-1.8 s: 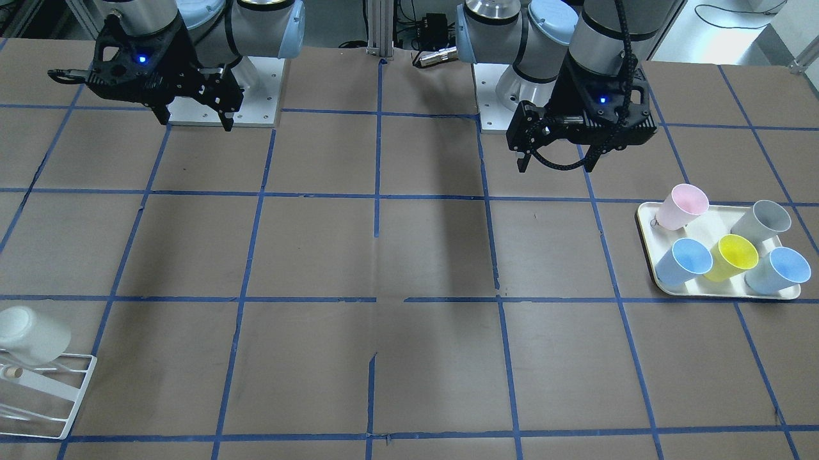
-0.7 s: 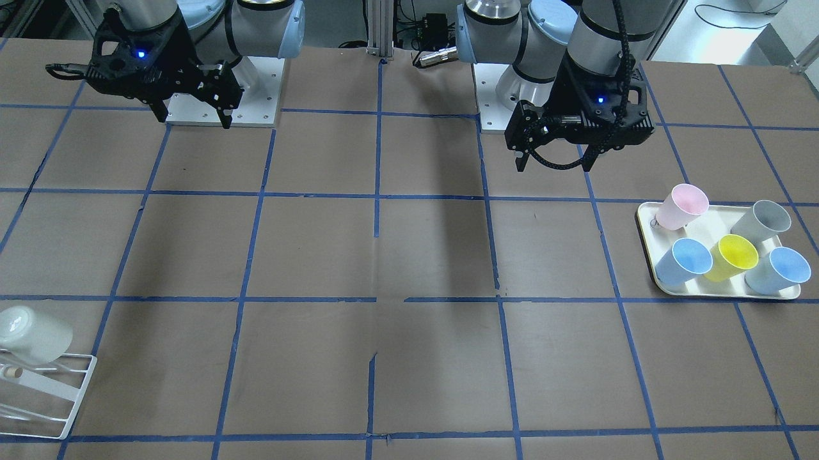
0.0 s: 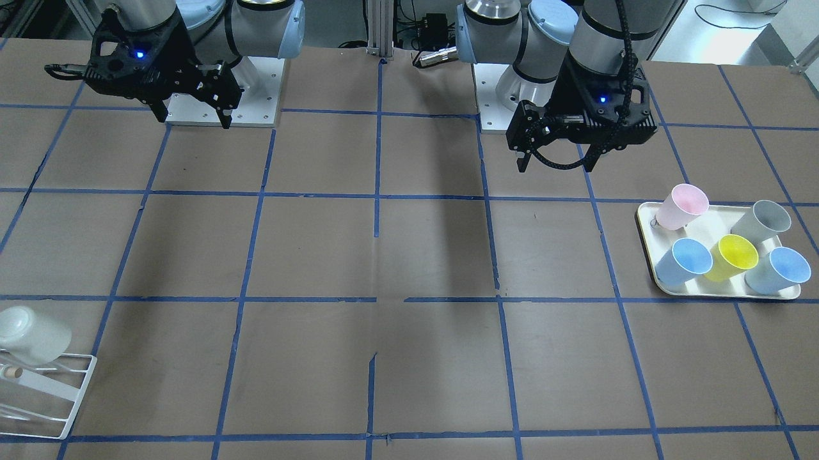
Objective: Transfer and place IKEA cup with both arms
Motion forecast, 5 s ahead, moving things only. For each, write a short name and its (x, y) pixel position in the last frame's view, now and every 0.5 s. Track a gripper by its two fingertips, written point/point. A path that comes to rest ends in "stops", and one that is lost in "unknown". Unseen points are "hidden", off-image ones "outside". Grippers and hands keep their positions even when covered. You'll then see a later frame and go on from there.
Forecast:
robot's right gripper: (225, 124)/(167, 118) (214, 130)/(156, 123) (158, 157)/(99, 151) (107, 209)/(44, 206) (79, 258)/(13, 261) (55, 279)/outside (50, 298)/outside (54, 313)/outside (57, 317)/outside (49, 326)/outside (52, 331)/outside

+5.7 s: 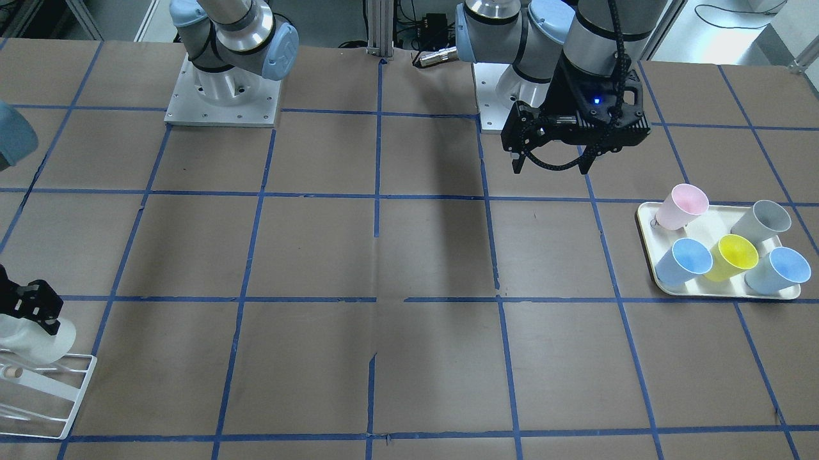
white plastic cup: (36, 337) (38, 336) (32, 333) (21, 313) (22, 260) (65, 239) (140, 209) (225, 172) (310, 135) (338, 122) (339, 121)
robot's left gripper: (578, 171)/(518, 170) (578, 171)/(518, 169) (566, 171)/(507, 166) (564, 175)/(507, 168) (570, 184)/(520, 168) (570, 179)/(537, 153) (535, 170)/(519, 141) (477, 161)/(468, 125) (414, 145)/(416, 104) (383, 106)/(387, 54) (376, 100)/(382, 40)
robot's right gripper: (55, 329)/(1, 334) (52, 329)/(7, 334) (49, 325)/(4, 330) (28, 308)/outside (28, 251)/outside (67, 228)/(16, 234) (218, 203)/(175, 215) (311, 141)/(282, 166) (328, 109)/(317, 136) (330, 116)/(327, 138) (328, 115)/(326, 137)

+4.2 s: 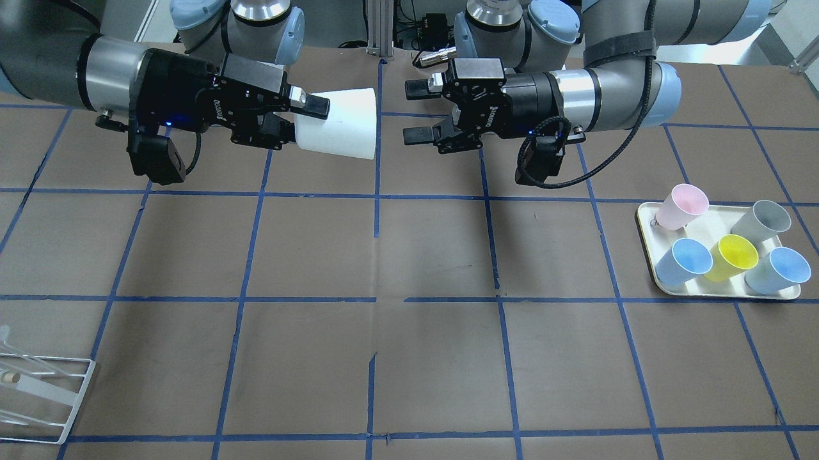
white plastic cup: (338, 123) (338, 122) (339, 121) (339, 118) (340, 114) (347, 118) (359, 128) (378, 141) (512, 205) (640, 202) (738, 186)
robot's left gripper: (403, 134)/(405, 91) (378, 97)/(383, 42) (372, 100)/(377, 39) (358, 102)/(360, 44) (344, 85)/(344, 66) (343, 79)/(343, 76) (345, 79)/(345, 76) (379, 109)/(378, 107) (500, 187)/(498, 186) (633, 177)/(631, 177) (738, 159)/(736, 158)
robot's right gripper: (329, 111)/(323, 136) (329, 117)/(326, 138) (329, 114)/(326, 135) (330, 109)/(328, 132) (329, 109)/(327, 132) (329, 109)/(327, 131) (321, 98)/(319, 128) (286, 113)/(287, 140) (254, 125)/(244, 143) (220, 158)/(188, 158) (215, 159)/(162, 148)

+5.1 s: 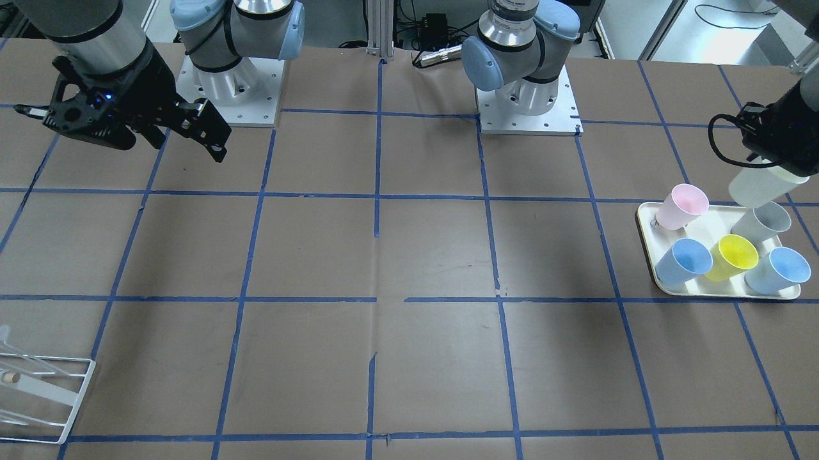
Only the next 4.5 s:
white plastic cup: (765, 181) (759, 192) (753, 202) (743, 208) (729, 211) (719, 213) stops
robot's left gripper: (752, 160)/(750, 158) (762, 171)/(760, 170) (756, 182)/(754, 180) (739, 192)/(738, 190) (733, 200)/(731, 198) (747, 210)/(730, 187) (768, 201)/(737, 172) (728, 177)/(680, 145) (631, 146)/(572, 129) (562, 145)/(502, 143)

